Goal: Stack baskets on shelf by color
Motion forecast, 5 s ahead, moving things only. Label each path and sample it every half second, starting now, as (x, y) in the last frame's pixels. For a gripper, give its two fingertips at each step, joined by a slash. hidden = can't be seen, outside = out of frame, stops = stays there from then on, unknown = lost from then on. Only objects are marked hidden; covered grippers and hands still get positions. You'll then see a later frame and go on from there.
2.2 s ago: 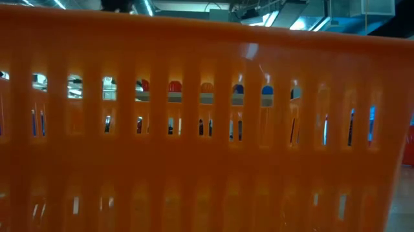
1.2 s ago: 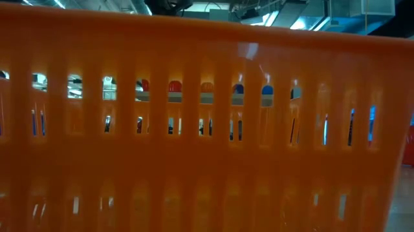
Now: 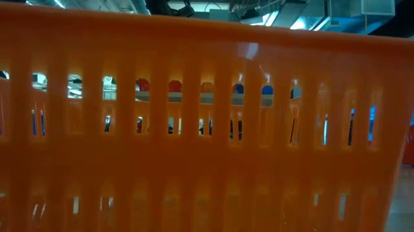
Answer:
left gripper: (170, 67)/(174, 67) (171, 61)/(175, 61) (171, 46)/(174, 46) outside outside outside outside outside outside outside outside
right gripper: outside outside outside outside outside outside outside outside (361, 12)/(367, 12) outside (320, 72)/(343, 72)

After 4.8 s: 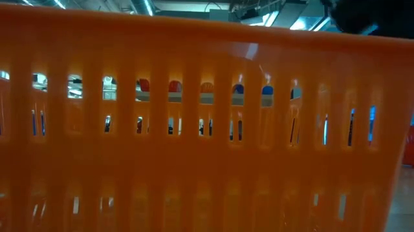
orange plastic basket: (194, 129) (194, 129) (194, 129) (170, 97) (172, 117) (190, 112) (186, 57) (165, 21) (193, 22) (213, 45) (213, 61)
right gripper: (336, 61)/(359, 61) (294, 87)/(320, 87) (275, 106)/(298, 106) (272, 99)/(284, 99) (263, 114)/(271, 114) (258, 106)/(265, 106) (246, 61)/(252, 61) (222, 24)/(227, 26) (224, 22)/(227, 24) (234, 45)/(237, 46) (231, 60)/(235, 62)

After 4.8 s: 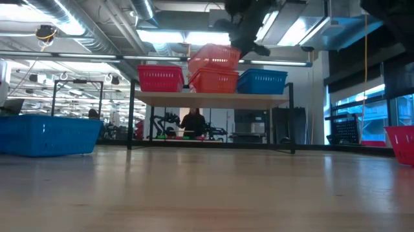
orange plastic basket: (214, 61) (211, 63) (212, 64) (213, 61) (212, 62) (213, 66) (213, 66) (213, 66) (213, 69) (213, 73) (213, 77)
right gripper: (232, 59)/(235, 61) (230, 62)/(233, 63) (230, 63)/(233, 64) (231, 59)/(234, 61) (230, 60)/(235, 61) (229, 54)/(233, 56) (208, 48)/(212, 50) (198, 50)/(202, 51) outside outside outside

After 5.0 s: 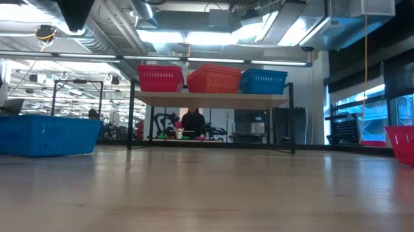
blue plastic basket: (47, 135) (47, 135) (47, 135) (47, 135) (47, 135) (47, 135) (57, 135) (99, 84) (138, 29) (199, 1) (203, 18)
left gripper: (72, 31)/(80, 30) (74, 56)/(83, 54) (77, 80)/(86, 79) (80, 105)/(89, 103) (71, 114)/(82, 112) (70, 123)/(81, 120) (68, 142)/(74, 138) (94, 76)/(98, 73) (132, 18)/(136, 16) outside (197, 9)/(199, 7)

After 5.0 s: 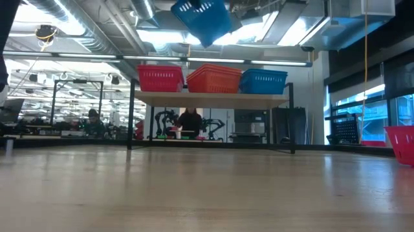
blue plastic basket: (203, 18) (201, 18) (201, 12) (203, 5) (206, 4) (209, 4) (212, 5) (219, 9) (238, 19) (259, 37) (266, 49)
right gripper: outside outside outside outside outside outside outside outside (242, 10)/(245, 10) (247, 25)/(251, 25) (250, 39)/(254, 39)

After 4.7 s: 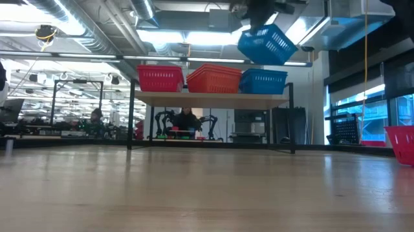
blue plastic basket: (267, 45) (265, 51) (264, 57) (263, 63) (263, 65) (262, 67) (263, 68) (266, 71) (263, 79) stops
right gripper: (251, 35)/(254, 35) (249, 42)/(254, 41) (248, 49)/(255, 48) (246, 55)/(255, 54) (240, 51)/(248, 52) (234, 47)/(241, 51) (234, 54)/(236, 56) (236, 60)/(239, 60) (237, 35)/(240, 36) (268, 34)/(271, 35) (298, 32)/(302, 33)

